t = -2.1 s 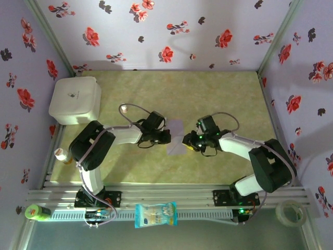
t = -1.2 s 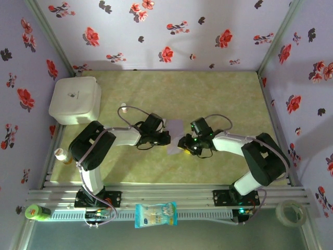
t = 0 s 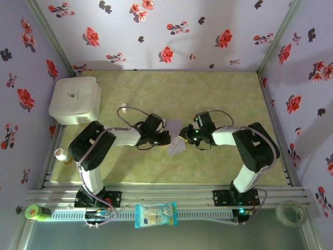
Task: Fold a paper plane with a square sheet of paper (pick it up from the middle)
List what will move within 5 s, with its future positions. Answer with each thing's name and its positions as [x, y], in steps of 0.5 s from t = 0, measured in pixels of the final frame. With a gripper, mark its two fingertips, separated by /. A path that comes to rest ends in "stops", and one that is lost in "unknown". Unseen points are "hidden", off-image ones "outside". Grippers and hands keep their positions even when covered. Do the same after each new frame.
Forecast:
folded lavender paper: [175, 136] [174, 136] [197, 129] [194, 132] [175, 137] stops
robot's left gripper: [170, 141]/[170, 141] [169, 141]/[170, 141] [159, 131]/[163, 130] [142, 130]/[145, 129] [133, 132]/[138, 131] [153, 137]/[158, 135] [161, 139]/[166, 138] [164, 142]/[168, 140] stops
robot's right gripper: [180, 135]/[182, 137] [181, 135]/[181, 135] [198, 124]/[198, 124] [193, 130]/[193, 130] [162, 139]/[169, 137] [186, 137]/[187, 138] [183, 140]/[183, 141] stops

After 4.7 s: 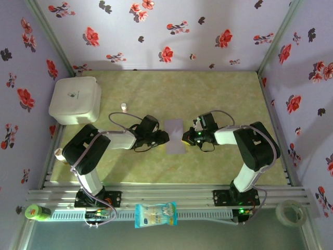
folded lavender paper: [175, 136] [175, 136] [175, 136] [175, 136] [175, 136] [175, 135] [175, 135] [175, 135] [174, 135] [173, 135] [167, 139]
robot's left gripper: [164, 140]/[168, 139] [165, 140]/[168, 138] [165, 139]/[167, 138] [166, 139]/[168, 137] [166, 138]/[166, 138] [167, 136]/[167, 136] [168, 136]/[168, 136] [167, 136]/[167, 136] [167, 135]/[167, 135] [159, 132]/[162, 131] [163, 119]/[166, 118]
robot's right gripper: [182, 140]/[182, 140] [182, 140]/[182, 140] [182, 140]/[182, 140] [182, 140]/[182, 140] [181, 139]/[183, 140] [172, 144]/[178, 141] [169, 158]/[174, 150] [170, 152]/[174, 147] [172, 149]/[172, 149] [170, 149]/[170, 149] [162, 154]/[162, 154]

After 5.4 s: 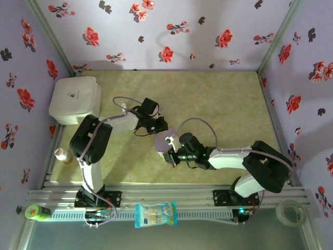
robot's left gripper: [166, 130]/[167, 129] [165, 133]/[166, 133] [165, 133]/[166, 133] [165, 133]/[166, 133] [166, 133]/[166, 133] [166, 133]/[167, 133] [166, 133]/[166, 133] [166, 133]/[167, 133] [163, 126]/[164, 126] [164, 145]/[164, 145] [168, 146]/[168, 146]
robot's right gripper: [163, 155]/[163, 155] [166, 155]/[166, 155] [170, 148]/[170, 148] [172, 150]/[172, 150] stops

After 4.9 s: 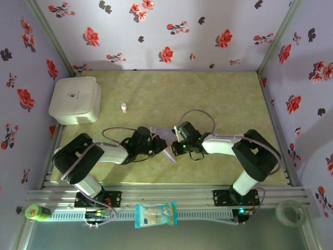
robot's right gripper: [173, 149]/[173, 149] [173, 149]/[174, 149] [173, 149]/[174, 149] [171, 144]/[173, 144] [166, 156]/[166, 156] [168, 157]/[168, 157] [169, 159]/[169, 159] [173, 162]/[174, 162] [174, 157]/[174, 157] [167, 154]/[167, 154] [169, 156]/[169, 156]

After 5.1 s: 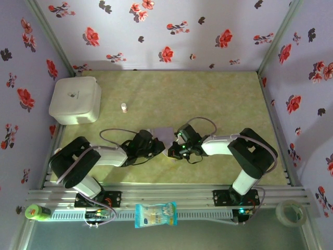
robot's left gripper: [165, 147]/[165, 147] [165, 151]/[165, 151] [157, 148]/[157, 148] [165, 141]/[165, 141] [162, 146]/[162, 146] [157, 143]/[157, 143] [156, 143]/[156, 143] [161, 143]/[161, 142] [161, 145]/[161, 145] stops

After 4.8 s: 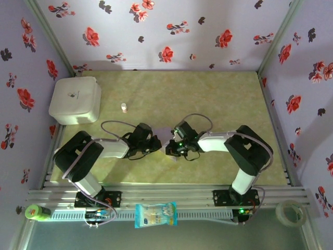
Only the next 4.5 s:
robot's left gripper: [161, 145]/[161, 145] [161, 145]/[161, 145] [161, 146]/[161, 146] [151, 142]/[156, 139] [148, 143]/[153, 140] [151, 141]/[155, 137] [154, 140]/[157, 136] [158, 137]/[158, 136] [158, 133]/[158, 133] [157, 134]/[157, 134]
robot's right gripper: [166, 154]/[167, 154] [174, 160]/[175, 160] [183, 157]/[185, 158] [175, 149]/[180, 150] [173, 146]/[174, 146] [174, 143]/[174, 143] [174, 142]/[175, 142] [175, 142]/[175, 142] [181, 139]/[187, 139] [170, 156]/[175, 151]

